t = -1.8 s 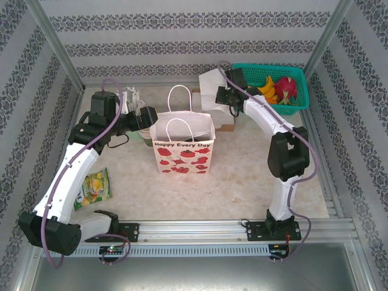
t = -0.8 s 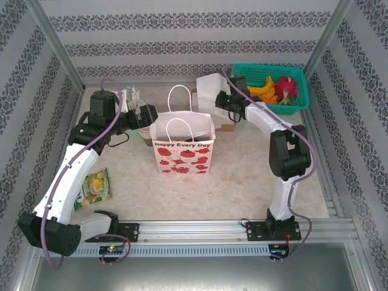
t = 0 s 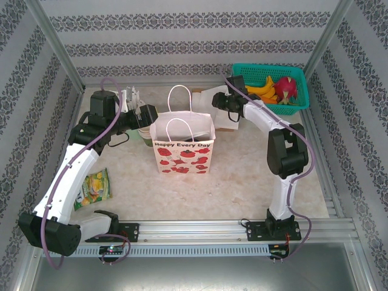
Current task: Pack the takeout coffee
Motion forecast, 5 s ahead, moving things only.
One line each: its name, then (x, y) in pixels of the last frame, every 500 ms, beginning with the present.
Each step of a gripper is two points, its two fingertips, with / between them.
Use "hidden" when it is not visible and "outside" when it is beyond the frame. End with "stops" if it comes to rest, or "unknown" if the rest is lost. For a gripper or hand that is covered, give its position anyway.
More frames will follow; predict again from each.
white paper napkin: (220, 107) (220, 107) (221, 108) (218, 106) (215, 91) (221, 72) (203, 69) (186, 73) (181, 83) (177, 93) (173, 102)
robot's left gripper: (137, 117)/(156, 113) (137, 118)/(156, 114) (136, 120)/(155, 115) (136, 121)/(155, 117) (135, 121)/(155, 117) (137, 101)/(157, 101) (162, 65)/(177, 86) (166, 44)/(176, 76) (169, 51)/(171, 86) (166, 72)/(165, 95) (160, 88)/(160, 91)
robot's right gripper: (216, 102)/(223, 104) (216, 113)/(229, 116) (213, 118)/(220, 118) (208, 114)/(209, 114) (214, 107)/(215, 107) (228, 89)/(228, 89) (217, 85)/(217, 85) (195, 93)/(196, 93) (189, 103)/(189, 103) (191, 103)/(191, 102) (192, 105)/(192, 104)

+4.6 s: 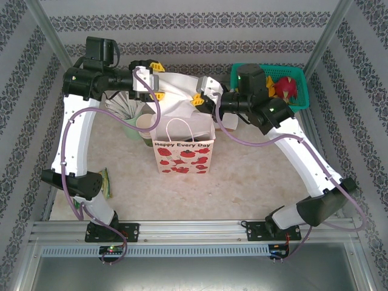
white paper napkin: (176, 95) (172, 104) (168, 114) (163, 124) (164, 127) (164, 127) (166, 129) (169, 132) (170, 133) (171, 133) (174, 137)
robot's left gripper: (164, 73)/(164, 94) (158, 90)/(158, 90) (150, 105)/(150, 106) (153, 110)/(153, 111) (157, 115)/(157, 115) (153, 115)/(153, 116) (156, 119)/(156, 119) (165, 124)/(164, 124) (169, 126)/(165, 130) (169, 127)/(167, 129) (171, 136)/(171, 137)
robot's right gripper: (192, 103)/(192, 102) (191, 106)/(191, 105) (181, 121)/(181, 120) (179, 132)/(180, 126) (191, 133)/(199, 114) (196, 128)/(209, 109) (198, 129)/(212, 111) (199, 131)/(213, 113) (201, 133)/(216, 115) stops

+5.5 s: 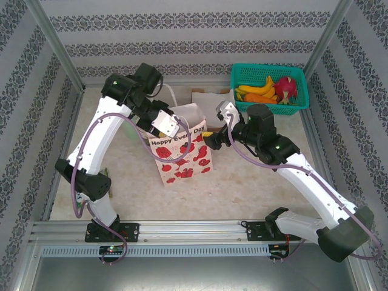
white paper napkin: (170, 130) (166, 135) (164, 138) (167, 137) (171, 139) (175, 141) (184, 146) (187, 147) stops
red and white paper gift bag: (179, 145) (173, 153) (172, 156) (176, 153) (179, 152) (181, 152) (187, 152) stops
robot's left gripper: (170, 123)/(164, 133) (169, 129)/(164, 139) (171, 129)/(165, 139) (172, 129)/(166, 140) (172, 125)/(163, 144) (176, 108)/(168, 135) (156, 76)/(171, 104) (59, 110)/(88, 100) (86, 153)/(108, 146) (112, 146)/(132, 144) (110, 137)/(131, 135)
robot's right gripper: (203, 133)/(219, 115) (199, 135)/(213, 117) (176, 138)/(180, 119) (178, 125)/(178, 124) (183, 124)/(183, 123) (194, 117)/(194, 116) (196, 126)/(205, 116) (224, 134)/(243, 115) (264, 134)/(287, 136) (257, 132)/(277, 134) (249, 134)/(269, 134)

